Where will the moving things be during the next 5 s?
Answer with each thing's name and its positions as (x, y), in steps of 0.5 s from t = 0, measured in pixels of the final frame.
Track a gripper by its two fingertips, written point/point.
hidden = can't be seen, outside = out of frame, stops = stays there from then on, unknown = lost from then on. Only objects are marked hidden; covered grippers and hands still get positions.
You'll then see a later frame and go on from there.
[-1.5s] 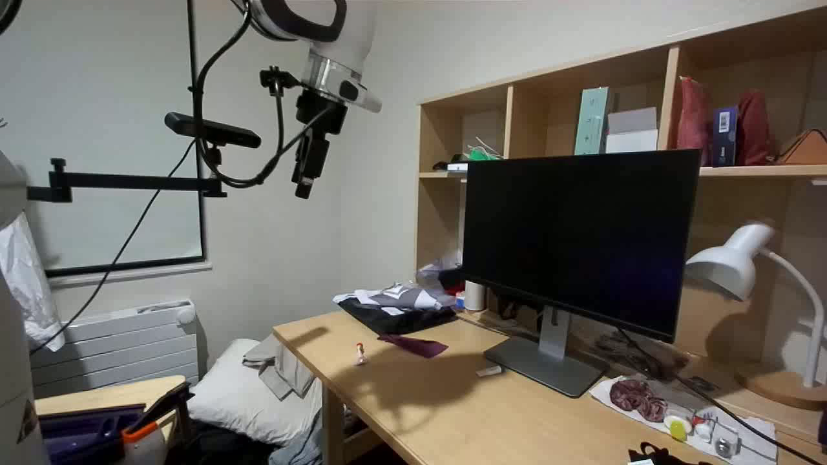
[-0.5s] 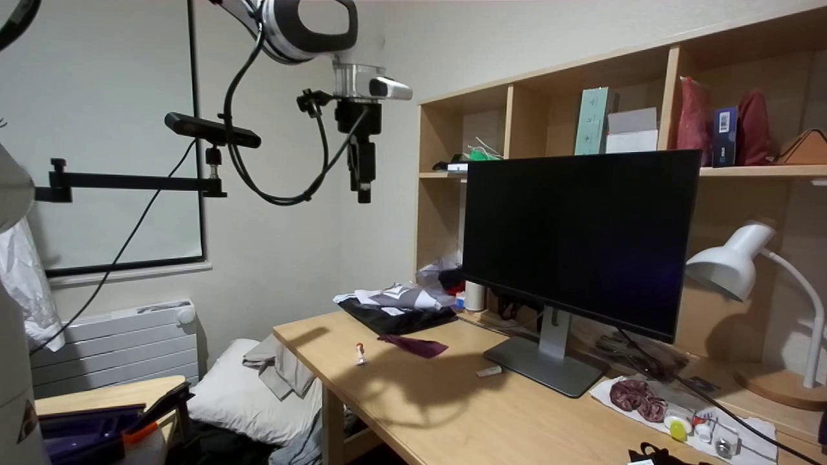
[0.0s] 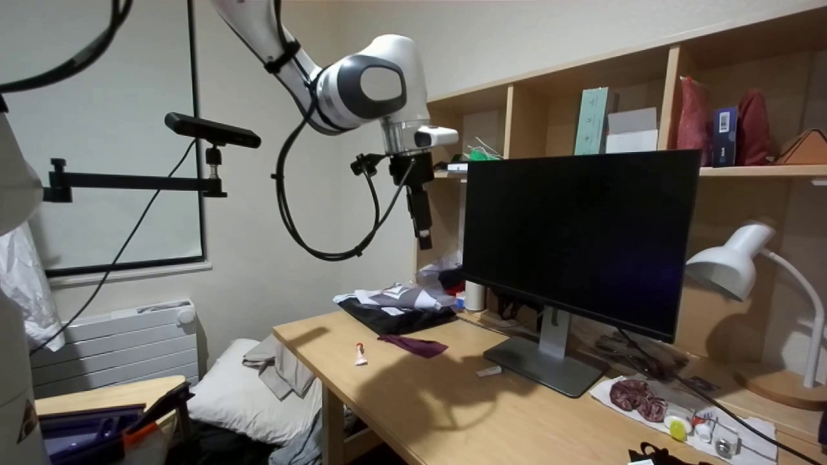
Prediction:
gripper: (425, 247)/(421, 236) (471, 284)/(474, 272) (488, 300)/(489, 290) (485, 317)/(485, 307) (484, 347)/(478, 337) (484, 370)/(481, 356) (483, 374)/(483, 358) (488, 376)/(485, 359) (493, 387)/(489, 369) (499, 387)/(495, 370) (501, 380)/(499, 372)

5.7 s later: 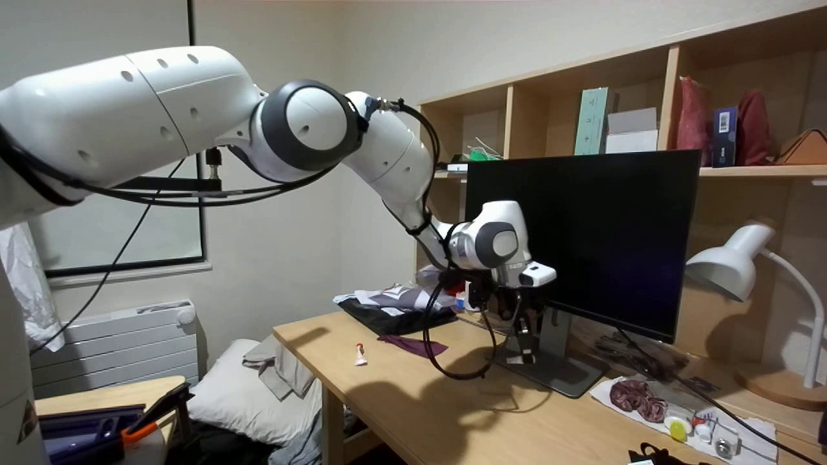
small white tube: (519, 359) (567, 355) (585, 355) (584, 372) (587, 411) (581, 436) (551, 453) hidden hidden hidden hidden
gripper: (529, 362)/(528, 360) (576, 355)/(576, 353) (600, 361)/(601, 359) (593, 369)/(594, 367) (594, 424)/(595, 421) (577, 454)/(576, 449) (555, 458)/(554, 453) outside outside outside outside

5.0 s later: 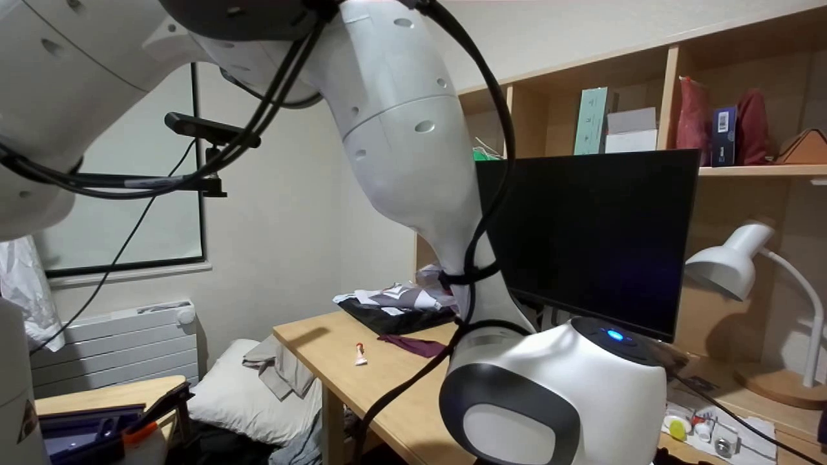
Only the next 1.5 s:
gripper: outside outside outside outside/(436, 420)

